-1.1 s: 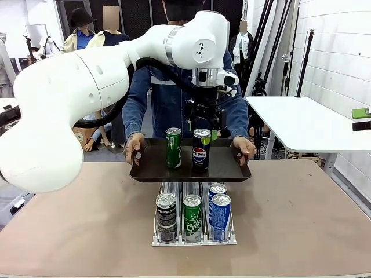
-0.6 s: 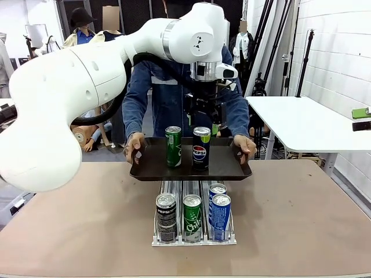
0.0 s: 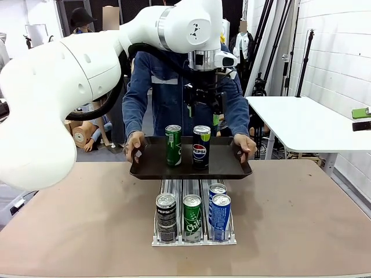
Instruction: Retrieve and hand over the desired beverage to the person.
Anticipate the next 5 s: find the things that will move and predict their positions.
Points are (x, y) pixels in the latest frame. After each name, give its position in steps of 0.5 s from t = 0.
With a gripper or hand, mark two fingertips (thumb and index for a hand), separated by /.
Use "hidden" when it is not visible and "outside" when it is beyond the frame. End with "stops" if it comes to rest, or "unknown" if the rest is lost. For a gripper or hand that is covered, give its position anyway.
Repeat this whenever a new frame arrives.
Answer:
black serving tray: (191, 158) (190, 158) (189, 157) (189, 156) (190, 155) (190, 152) (193, 139) (205, 119) (230, 112) (254, 105) (275, 104)
green soda can: (173, 145) (173, 145) (172, 144) (172, 144) (173, 142) (173, 140) (178, 125) (192, 105) (222, 100) (252, 95) (277, 95)
black Pepsi can: (201, 147) (200, 147) (199, 146) (200, 145) (200, 144) (200, 141) (203, 127) (214, 106) (237, 99) (260, 93) (280, 92)
hand on the left: (137, 147)/(130, 160) (137, 146)/(129, 160) (136, 145)/(129, 159) (137, 145)/(129, 159) (139, 143)/(130, 157) (140, 140)/(130, 154) (146, 125)/(136, 138) (164, 105)/(156, 117) (204, 99)/(197, 108) (244, 92)/(239, 98) (267, 88)/(264, 93)
hand on the right: (246, 151)/(251, 156) (245, 150)/(250, 155) (244, 149)/(249, 155) (244, 149)/(250, 154) (244, 148)/(249, 153) (244, 145)/(250, 151) (245, 133)/(251, 138) (247, 113)/(252, 120) (254, 108)/(258, 115) (260, 104)/(263, 111) (274, 104)/(276, 111)
robot's left gripper: (215, 125)/(194, 117) (215, 125)/(194, 117) (215, 125)/(194, 117) (215, 125)/(194, 117) (215, 125)/(194, 117) (210, 118)/(189, 111) (181, 87)/(159, 86) (129, 71)/(109, 78) (86, 103)/(69, 116) (78, 142)/(67, 162) (76, 117)/(70, 141)

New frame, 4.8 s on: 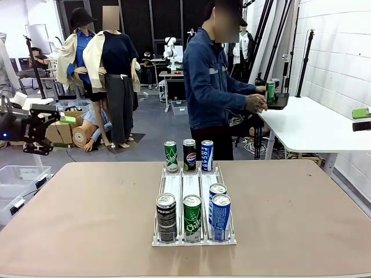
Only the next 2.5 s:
black serving tray: (268, 101) (284, 107) (299, 114) stops
green soda can: (270, 92) (288, 99) (305, 107) stops
black Pepsi can: (274, 89) (288, 96) (302, 103) stops
hand on the right: (264, 101)/(267, 108) (288, 108)/(290, 116) (311, 116)/(312, 123) (312, 117)/(313, 124) (268, 132)/(267, 138) (225, 147)/(221, 151)

